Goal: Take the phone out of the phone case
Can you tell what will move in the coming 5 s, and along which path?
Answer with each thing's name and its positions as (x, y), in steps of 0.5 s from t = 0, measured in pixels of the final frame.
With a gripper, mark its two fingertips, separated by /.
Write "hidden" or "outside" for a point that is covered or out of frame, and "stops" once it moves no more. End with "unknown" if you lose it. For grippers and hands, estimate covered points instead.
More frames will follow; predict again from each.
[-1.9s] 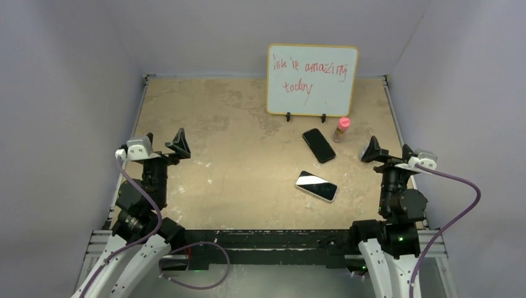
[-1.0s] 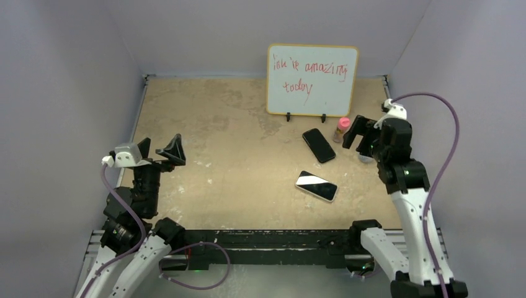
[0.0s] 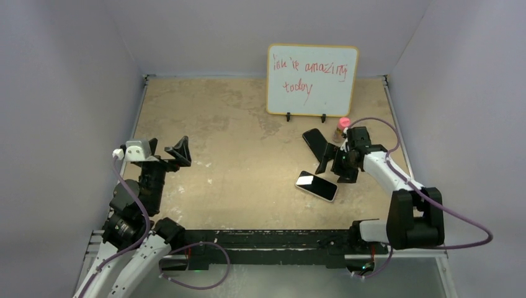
black phone: (316, 186) (316, 187) (306, 190) (300, 191) (294, 190) (289, 189) (284, 186) (271, 180) (265, 178) (259, 178) (257, 177)
cream phone case: (316, 186) (316, 187) (306, 190) (300, 191) (294, 190) (289, 189) (284, 186) (271, 180) (265, 178) (259, 178) (257, 177)
robot's left gripper: (156, 137)/(186, 135) (156, 136)/(186, 135) (156, 136)/(186, 135) (157, 136)/(187, 135) (158, 136)/(188, 135) (164, 135)/(193, 136) (198, 144)/(222, 148) (220, 164)/(240, 163) (229, 176)/(245, 170) (236, 176)/(248, 169) (246, 172)/(255, 166)
robot's right gripper: (317, 172)/(337, 180) (312, 176)/(333, 182) (295, 186)/(316, 187) (290, 199)/(312, 195) (288, 203)/(310, 197) (280, 205)/(300, 199) (276, 200)/(295, 194) (267, 190)/(284, 182) (261, 188)/(278, 183) (256, 188)/(271, 184) (254, 188)/(268, 184)

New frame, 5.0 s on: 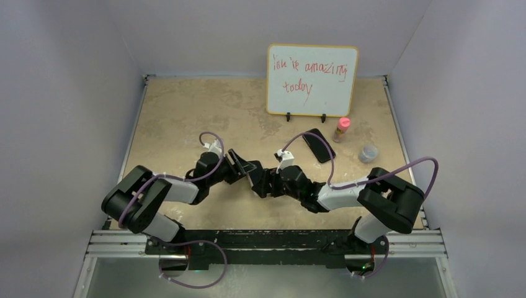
black phone: (257, 177) (257, 175) (258, 162) (252, 144) (242, 138) (242, 139) (241, 141) (241, 140) (245, 142) (242, 147) (241, 149)
cream phone case: (257, 177) (257, 175) (258, 162) (252, 144) (242, 138) (242, 139) (241, 141) (241, 140) (245, 142) (242, 147) (241, 149)
robot's left gripper: (248, 172)/(255, 166) (256, 170)/(257, 169) (256, 155)/(257, 154) (249, 138)/(250, 137) (236, 132)/(236, 131) (235, 133)/(235, 132) (235, 135)/(235, 135) (235, 136)/(235, 135) (240, 134)/(240, 133) (240, 139)/(241, 138) (239, 137)/(241, 137)
robot's right gripper: (253, 188)/(268, 184) (253, 188)/(268, 184) (258, 181)/(274, 177) (266, 173)/(282, 167) (254, 174)/(267, 163) (245, 165)/(254, 153) (243, 165)/(248, 158) (243, 166)/(244, 164) (244, 166)/(246, 163) (249, 173)/(249, 171) (256, 175)/(262, 162)

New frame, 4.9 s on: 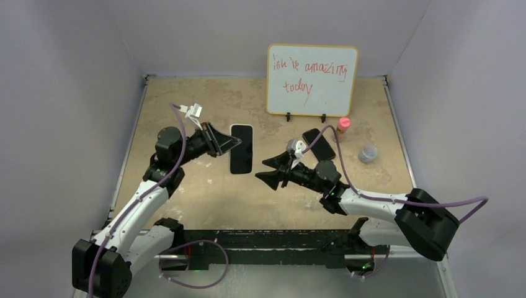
black phone: (241, 149) (246, 146) (247, 157) (248, 159) (250, 159) (255, 163) (257, 166) stops
cream phone case: (241, 149) (246, 146) (247, 157) (248, 159) (250, 159) (255, 163) (257, 166) stops
robot's left gripper: (239, 139)/(240, 139) (247, 135)/(248, 136) (247, 148)/(247, 149) (247, 149)/(248, 150) (249, 150)/(249, 151) (254, 154)/(254, 155) (258, 158)/(258, 159) (257, 158)/(258, 159) (257, 160)/(257, 161) (257, 154)/(258, 156) (257, 159)/(257, 161)
robot's right gripper: (256, 174)/(262, 162) (252, 180)/(256, 162) (248, 184)/(250, 169) (247, 186)/(247, 181) (249, 187)/(249, 184) (254, 187)/(254, 184) (256, 192)/(256, 189) (256, 190)/(256, 188) (255, 196)/(256, 180) (254, 199)/(255, 183) (254, 196)/(255, 185)

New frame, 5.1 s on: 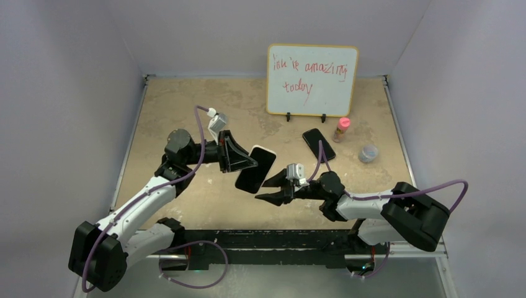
black phone: (256, 170) (258, 171) (260, 170) (263, 164) (266, 166) (268, 167) (269, 168) (272, 168) (268, 162) (260, 160) (257, 163)
cream phone case: (256, 170) (258, 171) (260, 170) (263, 164) (266, 166) (268, 167) (269, 168) (272, 168) (268, 162) (260, 160) (257, 163)
robot's left gripper: (257, 160)/(258, 162) (261, 163)/(261, 165) (263, 161)/(263, 163) (264, 156)/(264, 158) (268, 158)/(269, 159) (269, 160)/(270, 161) (270, 161)/(271, 162) (273, 161)/(274, 162) (264, 157)/(276, 159) (245, 155)/(263, 159) (235, 158)/(254, 163)
robot's right gripper: (254, 196)/(255, 186) (254, 195)/(254, 190) (255, 192)/(255, 188) (262, 182)/(263, 180) (266, 182)/(266, 180) (267, 181)/(268, 178) (269, 179)/(271, 177) (273, 179)/(273, 179) (272, 172)/(272, 172) (268, 167)/(268, 167) (269, 167)/(269, 167)

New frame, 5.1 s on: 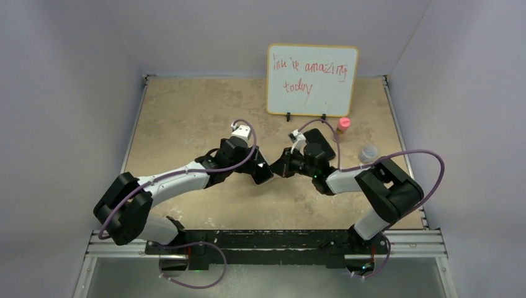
robot's left gripper: (234, 158)/(254, 163) (234, 152)/(254, 158) (253, 162)/(271, 174) (258, 166)/(273, 177) (255, 166)/(269, 176) (252, 164)/(266, 174) (255, 165)/(267, 174) (250, 160)/(261, 169) (252, 163)/(256, 167) (252, 166)/(253, 167) (260, 165)/(261, 166)

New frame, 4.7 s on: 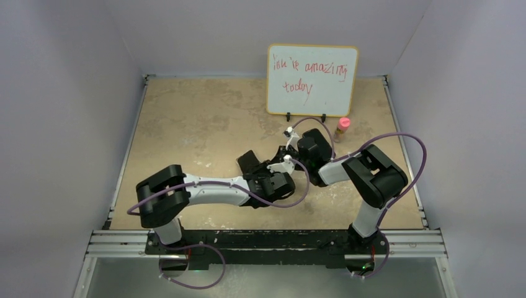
black phone: (252, 167) (246, 159) (227, 150) (213, 147) (208, 143) stops
cream phone case: (257, 165) (258, 162) (259, 160) (259, 160) (259, 160) (259, 160) (259, 161) (260, 161) (261, 159) (260, 155) (258, 154)
robot's left gripper: (252, 166)/(253, 168) (254, 161)/(255, 162) (221, 149)/(222, 150) (209, 148)/(210, 148) (210, 142)/(216, 145) (208, 134)/(221, 140) (211, 143)/(227, 147) (220, 146)/(238, 144) (244, 160)/(258, 155) (256, 160)/(258, 159) (252, 159)/(254, 159)
robot's right gripper: (264, 167)/(264, 167) (267, 165)/(267, 165) (270, 160)/(270, 160) (270, 160)/(270, 160) (270, 160)/(270, 160) (270, 160)/(270, 160) (270, 161)/(270, 161) (270, 161)/(270, 161) (270, 158)/(270, 158) (271, 158)/(271, 158) (271, 158)/(279, 156)

